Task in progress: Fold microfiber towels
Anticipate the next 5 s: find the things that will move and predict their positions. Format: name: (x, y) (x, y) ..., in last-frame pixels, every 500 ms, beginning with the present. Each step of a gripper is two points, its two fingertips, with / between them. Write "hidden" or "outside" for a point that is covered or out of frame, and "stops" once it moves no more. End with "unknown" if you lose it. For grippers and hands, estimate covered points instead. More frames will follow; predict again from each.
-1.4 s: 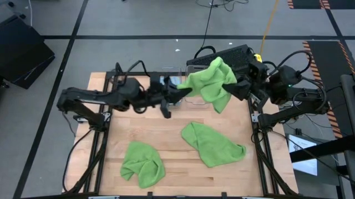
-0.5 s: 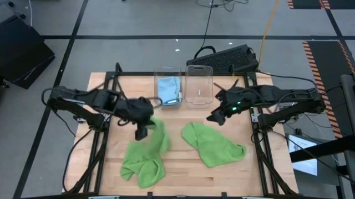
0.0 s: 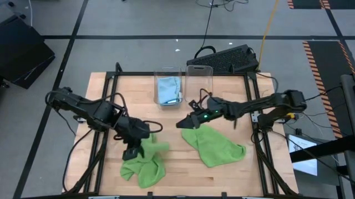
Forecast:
green microfiber towel: (148, 150) (149, 152) (150, 154) (151, 155) (151, 155) (151, 155) (153, 153) (154, 150) (156, 147) (158, 144) (157, 142)
robot's left gripper: (143, 151)/(143, 151) (142, 154)/(142, 155) (143, 156)/(143, 156) (143, 156)/(143, 157) (144, 155)/(144, 156) (144, 155)/(144, 155) (147, 148)/(147, 151) (141, 138)/(143, 149) (134, 148)/(139, 156) (139, 153)/(147, 155) (138, 144)/(146, 146)
robot's right gripper: (176, 125)/(176, 124) (168, 131)/(167, 126) (154, 140)/(151, 134) (147, 146)/(144, 141) (145, 145)/(143, 140) (143, 144)/(143, 143) (148, 137)/(148, 137) (158, 129)/(158, 129) (165, 126)/(165, 126) (170, 125)/(170, 125) (172, 118)/(172, 118)

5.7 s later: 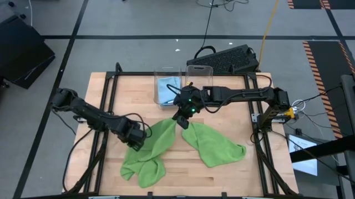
green microfiber towel: (157, 139) (158, 138) (161, 137) (161, 137) (162, 136) (162, 136) (163, 135) (163, 135) (163, 134) (168, 117) (167, 100)
robot's left gripper: (127, 141)/(131, 143) (117, 125)/(124, 130) (142, 128)/(148, 130) (140, 124)/(147, 131) (131, 119)/(136, 125) (138, 119)/(142, 122) (141, 124)/(148, 128) (142, 122)/(146, 125) (147, 123)/(147, 123) (148, 112)/(148, 112) (139, 93)/(139, 93)
robot's right gripper: (173, 118)/(173, 118) (180, 119)/(180, 119) (183, 120)/(183, 120) (183, 118)/(183, 118) (185, 120)/(185, 119) (184, 119)/(184, 119) (184, 119)/(184, 119) (184, 120)/(184, 120) (185, 120)/(185, 120) (189, 103)/(189, 103) (196, 88)/(196, 88)

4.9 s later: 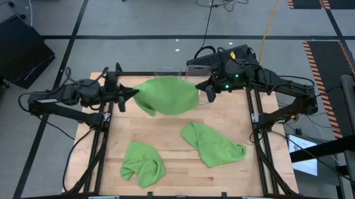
green microfiber towel: (167, 95) (165, 117) (169, 121) (174, 127) (175, 128) (175, 128) (175, 128) (175, 128) (175, 128) (176, 127) (175, 118)
robot's left gripper: (140, 90)/(140, 91) (137, 109)/(137, 110) (141, 116)/(141, 117) (139, 118)/(141, 122) (149, 117)/(152, 125) (160, 121)/(161, 130) (160, 121)/(163, 129) (161, 118)/(164, 126) (159, 119)/(162, 124) (160, 119)/(160, 120) (152, 105)/(152, 105)
robot's right gripper: (196, 87)/(196, 87) (199, 102)/(199, 102) (197, 109)/(197, 109) (194, 118)/(194, 118) (194, 118)/(194, 118) (195, 119)/(195, 119) (195, 119)/(195, 119) (195, 119)/(195, 119) (195, 119)/(195, 119) (195, 119)/(195, 119) (194, 101)/(194, 101)

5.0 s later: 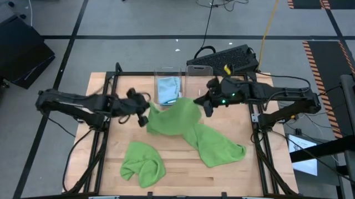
green microfiber towel: (175, 118) (173, 97) (172, 123) (174, 131) (176, 139) (177, 144) (178, 142) (178, 118) (179, 121) (180, 134) (180, 138)
robot's left gripper: (152, 105)/(152, 105) (142, 99)/(142, 99) (140, 114)/(140, 114) (139, 120)/(139, 120) (140, 150)/(140, 150) (144, 163)/(144, 163) (147, 155)/(147, 155) (148, 111)/(148, 111) (141, 132)/(141, 132) (142, 150)/(142, 150) (147, 154)/(147, 154)
robot's right gripper: (194, 101)/(194, 101) (198, 86)/(198, 86) (198, 104)/(198, 104) (205, 109)/(205, 109) (206, 140)/(206, 140) (213, 153)/(213, 153) (210, 148)/(210, 148) (208, 110)/(208, 110) (209, 122)/(209, 122) (213, 140)/(213, 140) (214, 144)/(214, 144)

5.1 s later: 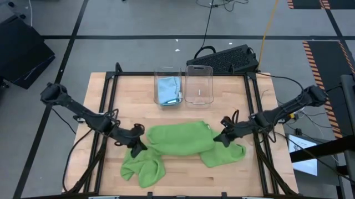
robot's left gripper: (147, 150)/(147, 150) (146, 136)/(146, 136) (146, 134)/(146, 134) (145, 130)/(148, 133) (150, 131)/(154, 134) (166, 130)/(169, 135) (192, 135)/(195, 141) (196, 136)/(199, 142) stops
robot's right gripper: (213, 140)/(213, 140) (213, 126)/(213, 126) (209, 125)/(209, 125) (207, 124)/(210, 122) (209, 133)/(213, 132) (213, 138)/(217, 137) (213, 139)/(217, 139) (211, 140)/(214, 140) (210, 140)/(215, 141) (210, 141)/(215, 141) (204, 142)/(209, 143)

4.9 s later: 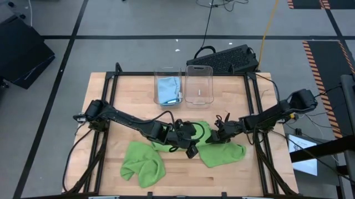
robot's left gripper: (196, 134)/(199, 140) (196, 134)/(199, 140) (197, 132)/(201, 138) (201, 136)/(204, 143) (198, 131)/(201, 136) (199, 135)/(199, 135) (200, 140)/(200, 140) stops
robot's right gripper: (205, 142)/(210, 143) (205, 139)/(207, 140) (203, 139)/(204, 139) (199, 136)/(199, 136) (198, 135)/(198, 135) (198, 133)/(200, 136) (213, 141)/(211, 137) (212, 145)/(208, 134) (211, 146)/(207, 135) (203, 144)/(201, 135) (205, 139)/(205, 138)

